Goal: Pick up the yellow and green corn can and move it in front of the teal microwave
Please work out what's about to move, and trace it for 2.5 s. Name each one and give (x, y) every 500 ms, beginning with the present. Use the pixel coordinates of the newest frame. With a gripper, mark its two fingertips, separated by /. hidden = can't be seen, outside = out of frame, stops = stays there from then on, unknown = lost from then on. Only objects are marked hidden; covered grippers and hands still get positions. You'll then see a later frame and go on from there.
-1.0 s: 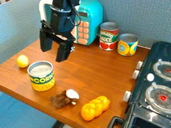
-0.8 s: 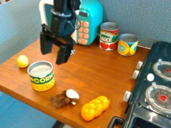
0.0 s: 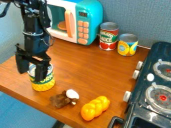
yellow and green corn can: (42, 76) (42, 76) (42, 76) (52, 65) (69, 53) (70, 52)
black robot gripper: (24, 72)/(40, 80) (19, 74)/(35, 83) (19, 81)/(35, 90) (34, 73)/(49, 79) (54, 60)/(68, 65) (54, 59)/(69, 64)

